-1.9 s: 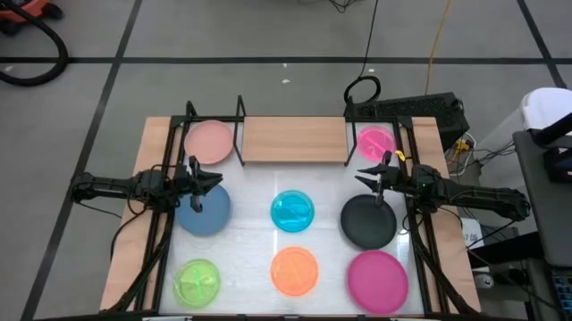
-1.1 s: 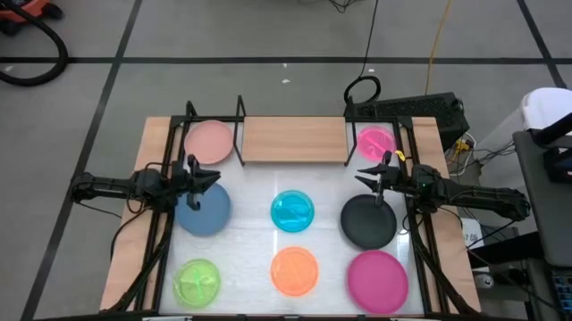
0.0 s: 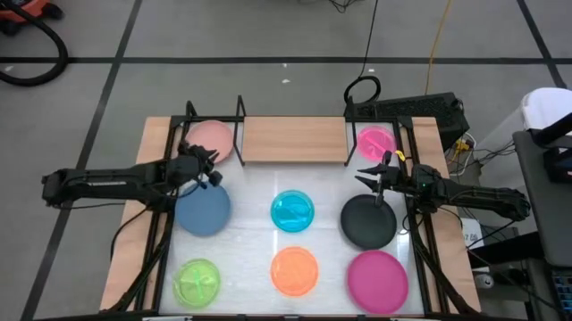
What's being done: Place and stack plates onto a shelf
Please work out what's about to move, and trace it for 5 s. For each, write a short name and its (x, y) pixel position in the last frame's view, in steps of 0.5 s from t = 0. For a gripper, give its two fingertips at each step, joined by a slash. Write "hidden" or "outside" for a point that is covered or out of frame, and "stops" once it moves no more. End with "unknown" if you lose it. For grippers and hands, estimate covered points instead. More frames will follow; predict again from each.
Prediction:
pale pink plate: (209, 142) (209, 141) (209, 141) (208, 140) (206, 136) (197, 104) (251, 101) (273, 121) (271, 134) stops
robot's left gripper: (217, 151)/(220, 154) (216, 154)/(222, 160) (210, 157)/(220, 166) (212, 158)/(217, 163) (217, 155)/(217, 155) (216, 121)/(216, 121) (261, 120)/(262, 121) (275, 145)/(275, 146) (271, 156)/(271, 156) (271, 153)/(272, 158) (279, 141)/(280, 147)

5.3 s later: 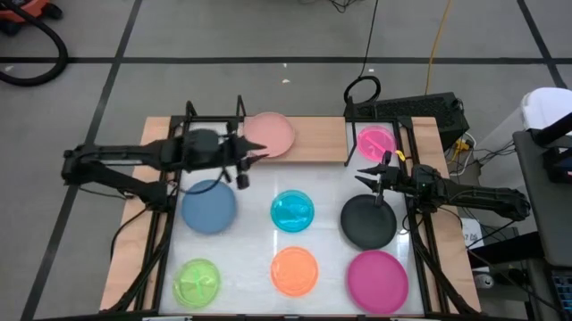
pale pink plate: (269, 135) (269, 135) (269, 135) (269, 135) (269, 135) (269, 135) (269, 135) (269, 135) (269, 132) (271, 124) (273, 119)
black plate: (368, 222) (368, 222) (368, 222) (368, 222) (368, 222) (368, 222) (365, 221) (349, 217) (323, 187) (300, 165) (290, 151)
robot's left gripper: (266, 148)/(268, 155) (256, 160)/(257, 167) stops
robot's right gripper: (355, 178)/(356, 173) (355, 178)/(356, 173) (355, 176)/(356, 171) (361, 175)/(361, 170) (353, 190)/(354, 186) (351, 201)/(351, 193) (354, 198)/(355, 193) (351, 191)/(351, 190) (330, 163)/(330, 163) (312, 129)/(312, 129) (308, 129)/(308, 129)

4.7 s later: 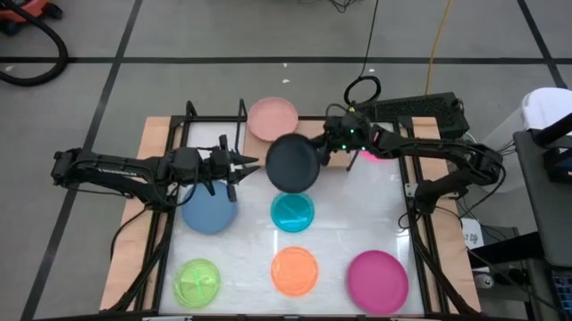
pale pink plate: (273, 119) (273, 119) (273, 119) (273, 119) (273, 119) (273, 119) (273, 119) (273, 121) (272, 127) (272, 138) (272, 140)
black plate: (293, 163) (290, 145) (289, 135) (284, 122) (280, 110) (280, 106) (279, 106) (276, 111) (274, 121) (272, 132) (275, 130)
robot's right gripper: (308, 138)/(308, 137) (308, 124)/(308, 123) (308, 114)/(308, 114) (307, 100)/(307, 100) (300, 90)/(300, 90) (301, 92)/(301, 92) (302, 91)/(302, 91) (295, 97)/(295, 97) (292, 106)/(292, 106) (289, 115)/(289, 115) (293, 107)/(293, 107)

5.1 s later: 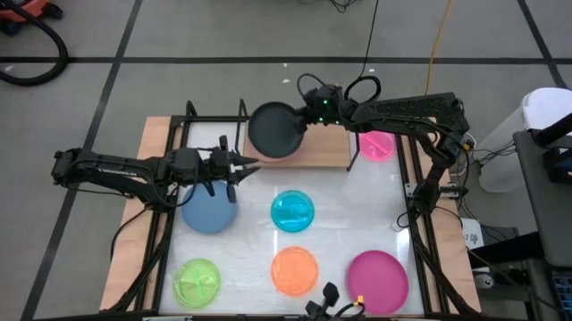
black plate: (275, 129) (276, 134) (276, 139) stops
grey-blue plate: (208, 206) (208, 206) (208, 206) (208, 206) (208, 206) (208, 206) (208, 206) (208, 205) (208, 203) (202, 189) (225, 147)
robot's left gripper: (259, 161)/(260, 167) (259, 159)/(260, 166) (259, 159)/(260, 166) (259, 160)/(260, 167) (256, 171)/(258, 177) (239, 184)/(241, 189) (232, 203)/(233, 209) (229, 210)/(233, 221) (227, 210)/(233, 220) (223, 209)/(223, 210) (227, 169)/(227, 169)
robot's right gripper: (295, 111)/(295, 111) (295, 115)/(295, 115) (292, 116)/(293, 115) (289, 117)/(291, 114) (284, 135)/(284, 131) (305, 164)/(305, 159) (325, 175)/(325, 170) stops

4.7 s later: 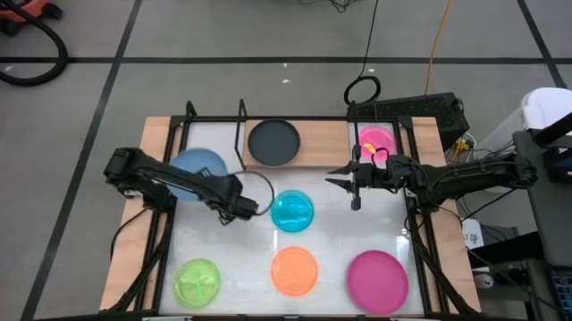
grey-blue plate: (197, 175) (244, 129) (272, 130) (273, 139) stops
robot's left gripper: (213, 193)/(213, 194) (254, 157)/(254, 158) (272, 154)/(272, 154) (274, 158)/(274, 162) (280, 156)/(281, 168) (278, 160)/(280, 172) (280, 168)/(281, 181) (279, 172)/(281, 185) stops
robot's right gripper: (326, 178)/(326, 173) (326, 177)/(326, 173) (326, 178)/(326, 174) (326, 179)/(326, 174) (326, 178)/(326, 174) (336, 203)/(334, 198) (351, 243)/(349, 239) (357, 257)/(355, 254) (357, 256)/(355, 253) (361, 258)/(359, 255) (364, 259)/(361, 250)

